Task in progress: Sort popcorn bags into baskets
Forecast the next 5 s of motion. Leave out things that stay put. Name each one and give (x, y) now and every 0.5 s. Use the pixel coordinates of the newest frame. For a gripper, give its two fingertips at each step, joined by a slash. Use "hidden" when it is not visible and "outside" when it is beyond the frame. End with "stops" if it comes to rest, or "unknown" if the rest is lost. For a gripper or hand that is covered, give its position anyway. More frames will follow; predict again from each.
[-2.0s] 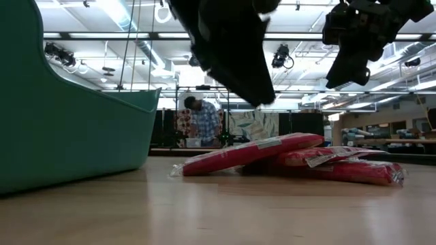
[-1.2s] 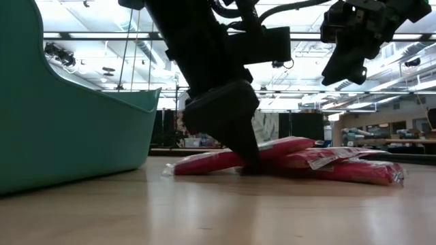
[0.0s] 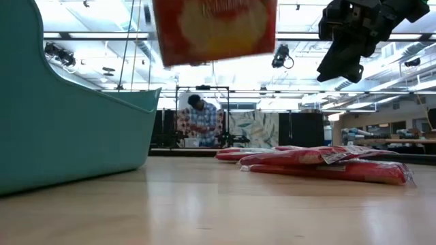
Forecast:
teal plastic basket: (67, 122) (67, 122) (67, 122) (60, 127) (57, 128) stops
red popcorn bag: (215, 22) (116, 8) (89, 53) (45, 76) (58, 83) (58, 85) (58, 85) (58, 85) hidden hidden hidden
robot's left gripper: outside outside (93, 19)/(93, 18) (57, 47)/(58, 46) (42, 55)/(48, 42) (67, 25)/(71, 13) (126, 42)/(127, 32) (113, 98)/(107, 90) (56, 87)/(47, 81) (82, 78)/(75, 70) (249, 40)/(250, 34)
robot's right gripper: (318, 71)/(318, 80) (309, 66)/(311, 75) (307, 62)/(309, 71) (303, 57)/(305, 67) (304, 56)/(305, 66) (304, 56)/(305, 66) (304, 56)/(305, 66) (303, 54)/(303, 64) (302, 52)/(302, 61) (303, 53)/(303, 62) (314, 84)/(315, 92)

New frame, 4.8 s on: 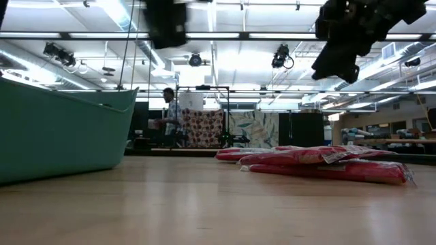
red popcorn bag: (313, 157) (313, 157) (313, 157) (304, 154) (287, 136) (226, 22) (126, 4) (76, 7) (46, 18) (35, 49) (20, 66)
robot's left gripper: (188, 52)/(187, 43) (279, 66)/(284, 59) (286, 126)/(282, 133) (289, 157)/(280, 168) (273, 135)/(273, 135) outside outside outside outside outside outside
robot's right gripper: (312, 71)/(313, 79) (343, 95)/(344, 103) (346, 62)/(348, 72) (336, 51)/(338, 62) (336, 51)/(338, 62) (325, 46)/(327, 56) (321, 47)/(323, 56) (319, 45)/(320, 54) stops

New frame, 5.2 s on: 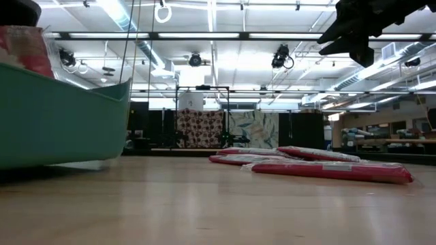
teal plastic basket: (53, 118) (54, 129) stops
red popcorn bag: (318, 154) (318, 154) (318, 154) (318, 154) (318, 154) (318, 154) (318, 154) (318, 156) (320, 154) (309, 128) (294, 71)
robot's left gripper: outside outside (43, 16)/outside (96, 15)/outside outside (222, 16)/(227, 0) outside outside outside outside (213, 17)/outside
robot's right gripper: (318, 44)/(320, 54) (318, 44)/(320, 54) (318, 44)/(320, 53) (316, 49)/(318, 58) (316, 56)/(318, 66) (319, 92)/(320, 98) (310, 140)/(311, 136) (307, 161)/(309, 154) (310, 157)/(310, 156) (295, 109)/(295, 109) (289, 33)/(289, 33)

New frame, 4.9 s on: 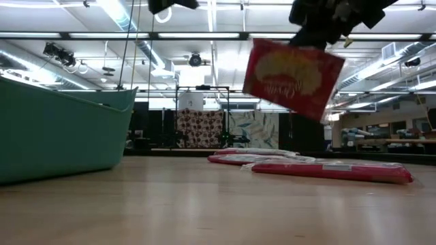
red popcorn bag: (294, 79) (296, 41) (287, 16) hidden hidden hidden hidden (3, 7) hidden hidden hidden
robot's left gripper: (202, 11)/outside (235, 43)/(245, 20) (269, 21)/outside outside outside outside outside outside (131, 9)/outside outside (201, 50)/(207, 35)
robot's right gripper: (290, 44)/(290, 45) (297, 6)/(297, 6) outside outside outside/(286, 8) outside/(284, 10) outside/(285, 10) outside/(283, 12) (280, 12)/(277, 25) (288, 49)/(288, 59) (302, 75)/(303, 83)

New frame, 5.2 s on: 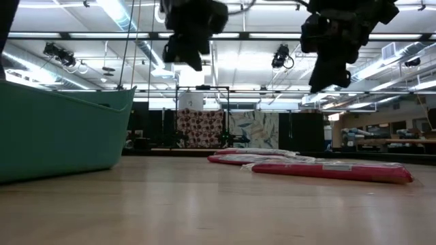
robot's left gripper: (202, 72)/(209, 59) (200, 98)/(208, 87) (209, 100)/(217, 90) (238, 92)/(241, 88) (214, 126)/(214, 125) (212, 126)/(210, 126) (215, 126)/(212, 126) (230, 119)/(227, 120) (229, 113)/(233, 107) (241, 104)/(243, 103) (240, 136)/(238, 142)
robot's right gripper: (311, 84)/(312, 91) (321, 94)/(323, 99) (325, 99)/(327, 104) (324, 96)/(327, 102) (323, 92)/(326, 98) (318, 89)/(321, 95) (317, 88)/(320, 94) (317, 88)/(320, 94) (341, 88)/(341, 95) (322, 89)/(323, 94) (312, 84)/(314, 90)

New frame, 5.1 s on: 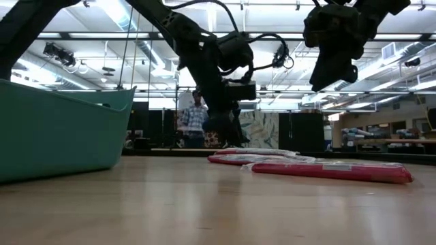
red popcorn bag: (253, 152) (253, 151) (251, 151) (247, 152) (245, 152) (245, 152) (246, 152) (248, 151) (238, 146) (218, 88) (181, 24)
robot's left gripper: (241, 138)/(239, 144) (233, 153)/(231, 160) (225, 158)/(225, 158) (230, 129)/(230, 129) (233, 127)/(233, 127) (225, 138)/(225, 140) (225, 146)/(225, 156) (222, 154)/(222, 161) (216, 149)/(216, 149) (208, 69)/(208, 68) outside
robot's right gripper: (312, 83)/(314, 90) (312, 79)/(314, 87) (316, 74)/(318, 83) (317, 78)/(318, 85) (291, 98)/(287, 98) (289, 111)/(288, 113) (289, 106)/(288, 109) (287, 99)/(287, 104) (294, 84)/(292, 94) (302, 60)/(300, 71) (308, 60)/(306, 71)

